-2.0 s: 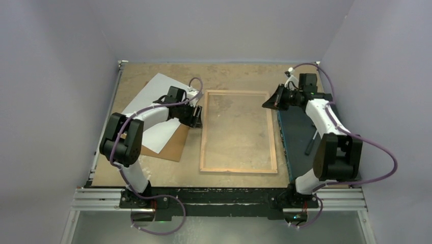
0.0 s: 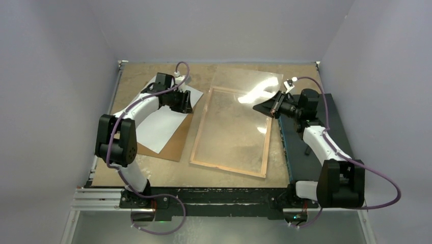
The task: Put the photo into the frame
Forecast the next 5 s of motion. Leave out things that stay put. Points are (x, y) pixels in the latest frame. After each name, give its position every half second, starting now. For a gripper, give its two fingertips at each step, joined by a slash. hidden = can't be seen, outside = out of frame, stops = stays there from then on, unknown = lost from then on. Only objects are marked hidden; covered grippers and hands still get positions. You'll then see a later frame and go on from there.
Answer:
clear plastic pane: (238, 119) (238, 120) (238, 121) (238, 123) (237, 124) (237, 125) (237, 126) (237, 127) stops
robot's left gripper: (187, 110)/(193, 112) (187, 112)/(192, 114) (187, 113)/(192, 114) (187, 113)/(192, 114) (190, 118)/(194, 119) (198, 130)/(199, 131) stops
robot's right gripper: (254, 107)/(254, 107) (253, 112)/(253, 112) (255, 113)/(255, 113) (257, 113)/(257, 113) (257, 113)/(257, 113) (256, 115)/(256, 115) (255, 114)/(255, 114) (253, 112)/(253, 112) (253, 107)/(253, 107) (253, 108)/(255, 111) (252, 112)/(258, 119)

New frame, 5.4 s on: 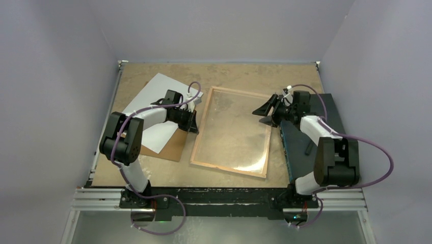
robot's right gripper: (253, 112)/(259, 120) (256, 115)/(264, 124) (260, 118)/(268, 127) (264, 122)/(267, 125) (264, 120)/(264, 120) (254, 111)/(254, 111) (252, 110)/(252, 110) (252, 109)/(252, 109) (253, 110)/(253, 110) (254, 114)/(254, 114) (254, 117)/(254, 117)

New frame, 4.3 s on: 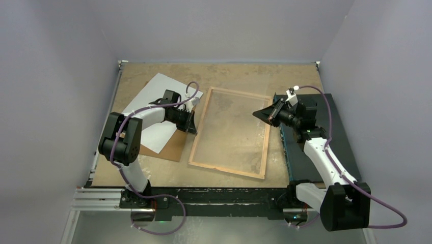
wooden picture frame: (234, 131) (233, 131) (232, 132) (232, 132) (231, 133) (230, 134) (229, 134) (228, 135) stops
clear plastic pane: (235, 127) (234, 128) (233, 129) (232, 130) (231, 130) (230, 131) (230, 132) (229, 133) (228, 133) stops
robot's right gripper: (254, 113)/(254, 113) (254, 116)/(254, 116) (253, 115)/(253, 115) (253, 113)/(253, 113) (252, 117)/(252, 117) (251, 118)/(251, 118) (251, 120)/(251, 120) (252, 127)/(252, 127) (252, 130)/(252, 130) (252, 131)/(252, 131) (252, 125)/(252, 125)

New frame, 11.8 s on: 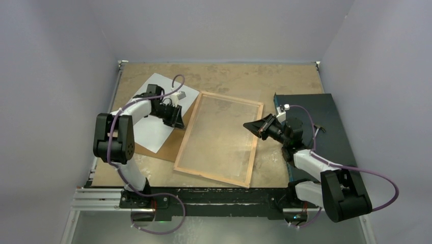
clear plastic pane: (222, 134) (221, 133) (220, 132) (219, 131) (218, 130) (217, 129) (216, 128) (215, 128) (214, 127) stops
robot's right gripper: (244, 124)/(244, 124) (244, 124)/(244, 124) (242, 122)/(242, 122) (243, 123)/(243, 123) (243, 123)/(243, 123) (243, 122)/(243, 122) (243, 123)/(243, 123) (241, 120)/(241, 120) (236, 115)/(236, 115) (230, 111)/(230, 111) (228, 110)/(228, 110)

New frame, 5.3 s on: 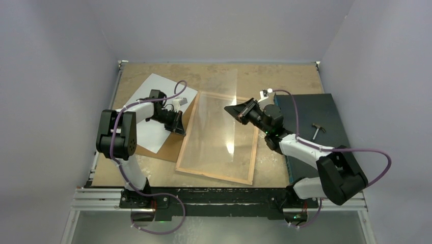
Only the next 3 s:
clear plastic pane: (212, 124) (211, 124) (211, 123) (214, 130) (218, 136) stops
robot's right gripper: (224, 109)/(224, 109) (220, 107)/(220, 107) (221, 109)/(221, 109) (228, 115)/(228, 115) (231, 130)/(232, 131) (230, 135)/(239, 141) (227, 138)/(242, 145)

